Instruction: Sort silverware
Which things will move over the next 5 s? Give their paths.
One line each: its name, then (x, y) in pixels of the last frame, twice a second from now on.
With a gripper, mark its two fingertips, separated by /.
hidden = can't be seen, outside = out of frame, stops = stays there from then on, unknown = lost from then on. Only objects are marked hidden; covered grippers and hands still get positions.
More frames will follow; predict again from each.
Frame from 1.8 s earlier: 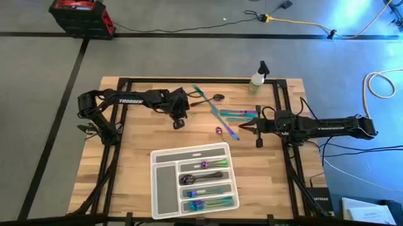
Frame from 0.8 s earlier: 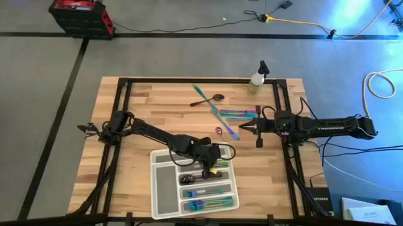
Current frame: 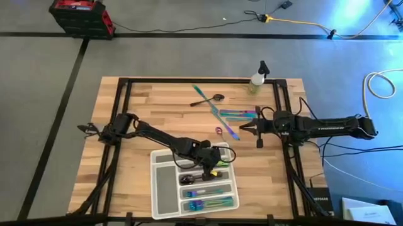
left gripper: (213, 164)/(213, 162) (213, 165)/(213, 161) (214, 156)/(214, 151) (215, 131)/(215, 125) (214, 116)/(214, 109) (211, 107)/(209, 100) (210, 103)/(208, 97) stops

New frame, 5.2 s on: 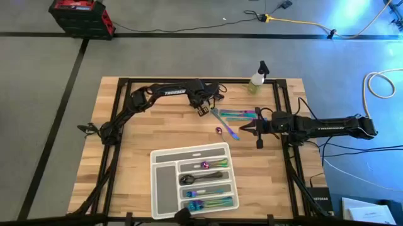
left gripper: (208, 102)/(206, 99) (205, 102)/(203, 98) (206, 102)/(204, 97) (208, 101)/(205, 95) (205, 101)/(201, 95) (202, 99)/(198, 93) (186, 99)/(180, 91) (185, 105)/(180, 96) (184, 111)/(180, 101) (183, 113)/(179, 104) (183, 114)/(180, 105)
right gripper: (239, 129)/(239, 127) (239, 129)/(239, 128) (239, 130)/(239, 129) (239, 130)/(239, 129) (239, 114)/(239, 112) (220, 103)/(222, 99) (203, 102)/(202, 94) (204, 102)/(203, 94) (204, 103)/(204, 95) (206, 102)/(206, 94) (211, 100)/(210, 93)

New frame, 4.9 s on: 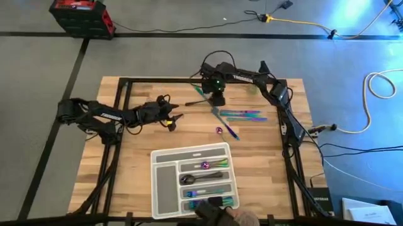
black spoon: (205, 100) (201, 100) (203, 100) (205, 99) (210, 100) (211, 100) (213, 101) (214, 102) (212, 99) (210, 95) (217, 107)
left gripper: (183, 114)/(179, 105) (184, 114)/(180, 105) (184, 114)/(180, 105) (184, 114)/(180, 105) (184, 114)/(180, 105) (184, 114)/(180, 106) (183, 115)/(180, 106) (183, 115)/(179, 106) (184, 117)/(180, 108) (184, 119)/(181, 110) (190, 121)/(187, 112)
right gripper: (212, 100)/(211, 92) (206, 102)/(205, 96) (205, 102)/(204, 96) (207, 101)/(206, 97) (211, 101)/(210, 98) (212, 101)/(211, 99) (213, 102)/(212, 100) (213, 102)/(213, 100) (215, 100)/(214, 98) (216, 98)/(215, 96) (219, 110)/(218, 108)

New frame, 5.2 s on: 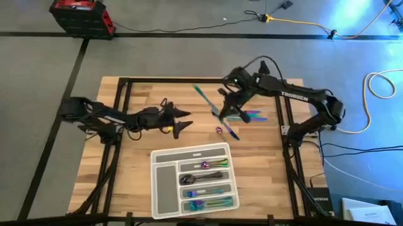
black spoon: (222, 116) (221, 140) (223, 137) (221, 138) (219, 139) (219, 136) (221, 133) (221, 131) (220, 130) (217, 133) (213, 144)
left gripper: (193, 122)/(191, 114) (208, 128)/(209, 119) (203, 134)/(208, 124) (206, 134)/(210, 124) (208, 133)/(213, 125) (211, 131)/(214, 125) (213, 128)/(214, 125) (214, 127)/(215, 125) (213, 127)/(213, 125) (209, 133)/(209, 130) (205, 145)/(205, 143)
right gripper: (220, 119)/(219, 117) (221, 141)/(219, 139) (221, 137)/(219, 135) (219, 136)/(217, 134) (216, 136)/(214, 134) (215, 134)/(213, 132) (215, 131)/(213, 128) (221, 125)/(220, 117) (233, 121)/(231, 113) (235, 135)/(234, 127) (235, 148)/(234, 142)

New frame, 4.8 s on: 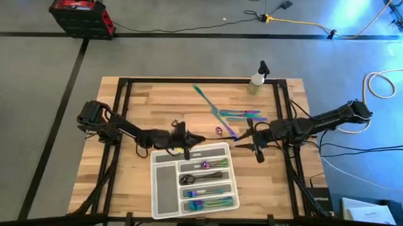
black spoon: (214, 139) (212, 152) (210, 163) (206, 170) (202, 176) stops
left gripper: (206, 140)/(206, 137) (204, 153)/(204, 151) (201, 165)/(201, 162) (198, 174)/(197, 171) (195, 180)/(194, 177) (195, 180)/(194, 177) (195, 179)/(195, 177) (195, 179)/(194, 177) (195, 180)/(194, 176) (195, 181)/(193, 174) (194, 180)/(189, 168)
right gripper: (235, 146)/(234, 141) (236, 150)/(234, 145) (236, 150)/(234, 146) (235, 148)/(235, 143) (235, 148)/(235, 144) (234, 149)/(234, 146) (235, 150)/(235, 148) (235, 151)/(235, 149) (234, 152)/(234, 150) (235, 154)/(235, 152) (228, 164)/(227, 162)

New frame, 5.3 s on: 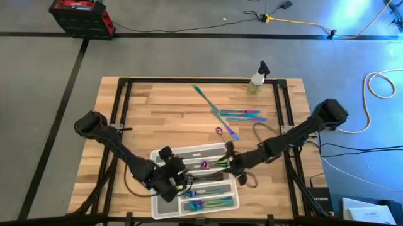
left gripper: (194, 179)/(187, 164) (186, 175)/(181, 163) (188, 175)/(182, 163) (188, 175)/(182, 163) (188, 175)/(182, 163) (188, 175)/(182, 163) (188, 175)/(182, 163) (188, 174)/(182, 162) (191, 166)/(185, 155) (202, 143)/(196, 130) (206, 149)/(203, 137)
right gripper: (222, 171)/(222, 169) (196, 178)/(196, 176) (191, 180)/(190, 178) (191, 180)/(191, 178) (192, 180)/(191, 178) (191, 180)/(190, 179) (189, 181)/(189, 179) (196, 169)/(196, 167) (219, 139)/(219, 136) (225, 135)/(225, 132) (232, 137)/(232, 135)

